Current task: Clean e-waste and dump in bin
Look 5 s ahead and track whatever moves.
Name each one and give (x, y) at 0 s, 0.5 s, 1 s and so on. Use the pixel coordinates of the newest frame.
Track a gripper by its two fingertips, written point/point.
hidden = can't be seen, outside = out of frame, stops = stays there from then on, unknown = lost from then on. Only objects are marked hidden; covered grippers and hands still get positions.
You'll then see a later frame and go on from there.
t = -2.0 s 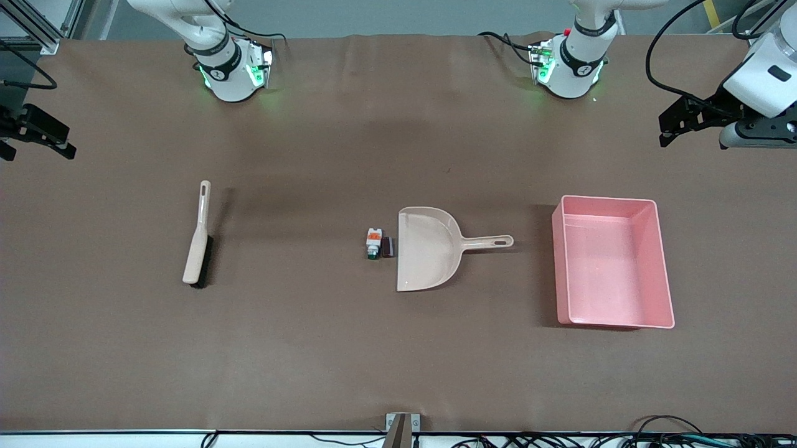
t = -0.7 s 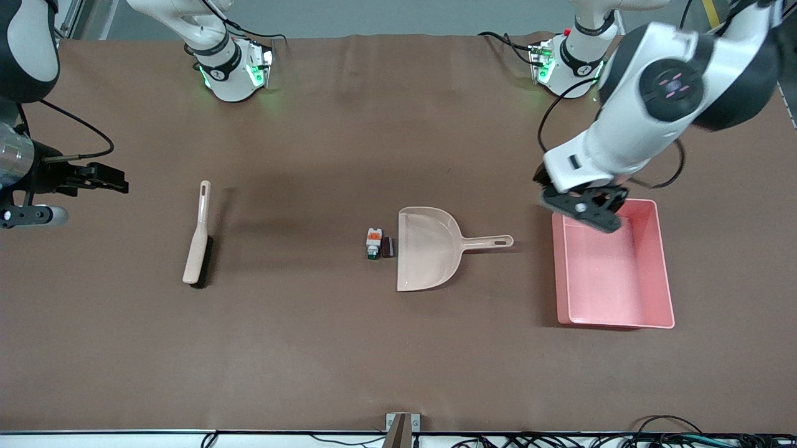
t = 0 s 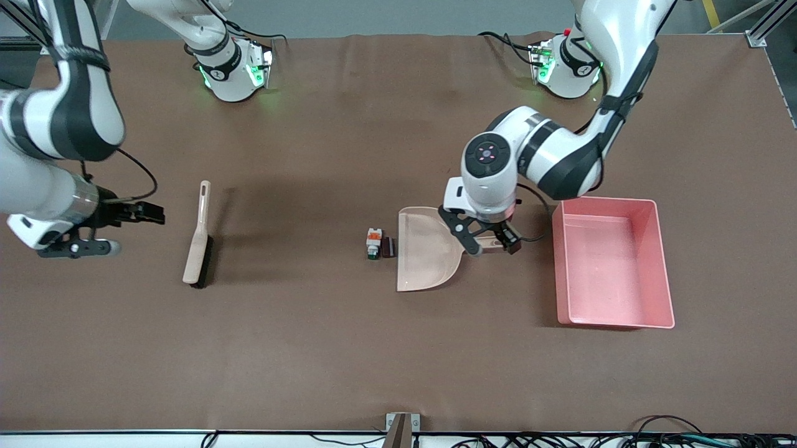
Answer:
beige hand brush: (199, 238) (199, 238) (199, 238) (198, 238) (199, 237) (212, 234) (242, 228) (281, 221) (317, 215) (331, 217) (351, 217)
robot's left gripper: (486, 218)/(507, 245) (478, 227)/(490, 255) (476, 224)/(482, 250) (477, 224)/(480, 248) (475, 227)/(477, 247) (474, 232)/(475, 251) (473, 239)/(474, 251) (471, 239)/(471, 250) (473, 231)/(473, 243) stops
robot's right gripper: (122, 223)/(162, 221) (162, 237)/(197, 235) (176, 245)/(208, 243) (185, 243)/(208, 242) (190, 243)/(205, 242) (200, 240)/(214, 240) (236, 232)/(251, 232) (278, 220)/(293, 222) (309, 219)/(323, 221) (323, 221)/(338, 223) (345, 220)/(359, 222)

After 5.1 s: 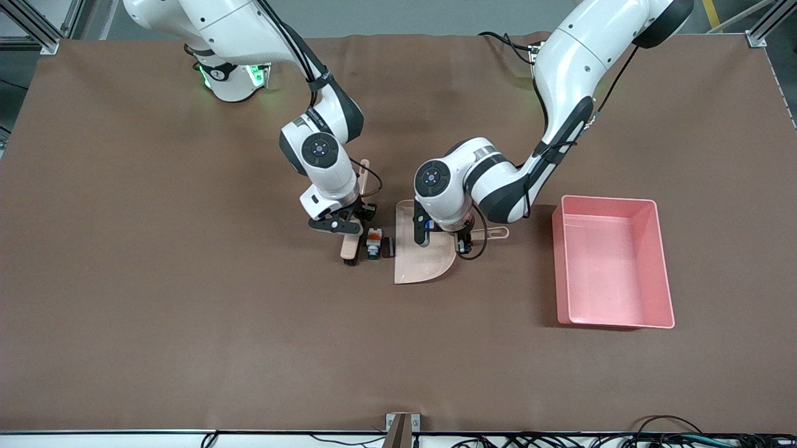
beige hand brush: (356, 217) (370, 216) (383, 214) (397, 209) (403, 206) (352, 222) (276, 235) (219, 235) (199, 233) (198, 229) (202, 227)
beige dustpan: (435, 240) (435, 240) (435, 240) (435, 240) (434, 241) (425, 252) (411, 266) (433, 288) (487, 304) (570, 310) (640, 299)
white, orange and green push-button switch: (374, 243) (383, 243) (394, 244) (409, 237) (420, 237) (409, 248) (396, 260) (418, 276) (479, 277) (556, 279) (627, 269)
dark cylindrical capacitor: (389, 248) (396, 249) (406, 250) (426, 259) (439, 265) (434, 275) (421, 287) (449, 296) (501, 287) (581, 289) (650, 280)
robot's left gripper: (470, 230)/(471, 241) (470, 230)/(471, 241) (470, 229)/(470, 241) (470, 229)/(471, 241) (469, 229)/(471, 240) (461, 238)/(463, 249) (442, 252)/(444, 263) (472, 269)/(477, 281) (527, 273)/(536, 286) (619, 279)/(630, 293) (697, 274)/(706, 289)
robot's right gripper: (350, 220)/(364, 222) (361, 221)/(375, 222) (375, 218)/(390, 219) (392, 212)/(406, 211) (396, 208)/(410, 207) (345, 228)/(361, 229) (264, 242)/(280, 243) (211, 239)/(227, 241) (189, 239)/(203, 240) (193, 233)/(207, 234) (192, 232)/(210, 233)

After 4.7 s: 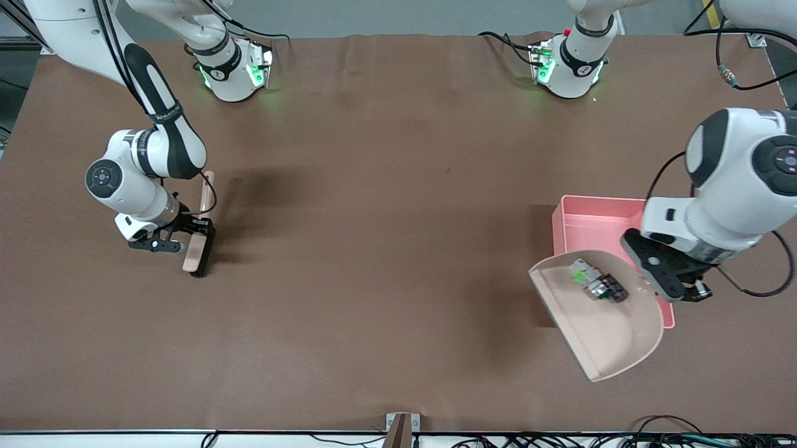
beige dustpan: (604, 310) (666, 290) (691, 271) (701, 269) (695, 272) (697, 274) (691, 275) (639, 275) (542, 266) (484, 259) (453, 254)
white, orange and green push-button switch: (589, 279) (654, 262) (682, 246) (667, 248) (652, 254) (617, 260) (596, 261) hidden hidden hidden (599, 261)
dark cylindrical capacitor: (614, 289) (677, 274) (700, 258) (642, 270) (593, 272) hidden hidden hidden hidden hidden hidden
robot's left gripper: (648, 277)/(658, 291) (721, 270)/(729, 285) (753, 258)/(757, 273) (766, 257)/(769, 271) (766, 264)/(768, 279) (760, 265)/(761, 281) (766, 270)/(766, 286) (697, 271)/(696, 287) (581, 257)/(583, 271) (501, 247)/(503, 259) (490, 245)/(490, 257)
robot's right gripper: (194, 232)/(208, 233) (185, 233)/(212, 235) (149, 238)/(184, 240) (103, 197)/(145, 198) (55, 176)/(103, 176) (19, 159)/(71, 161) (33, 162)/(85, 163) stops

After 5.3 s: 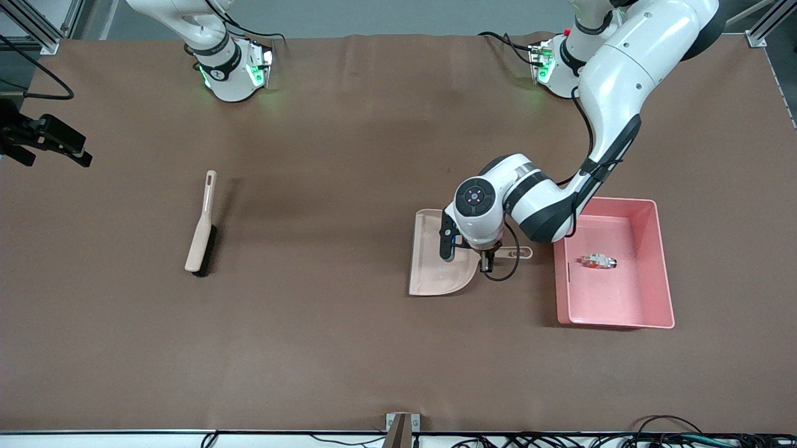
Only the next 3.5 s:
robot's left gripper: (491, 246)/(491, 258) (487, 244)/(487, 255) (486, 243)/(487, 255) (489, 239)/(492, 261) (511, 247)/(541, 273) (594, 253)/(645, 263) (676, 211)/(734, 208) (682, 171)/(739, 168)

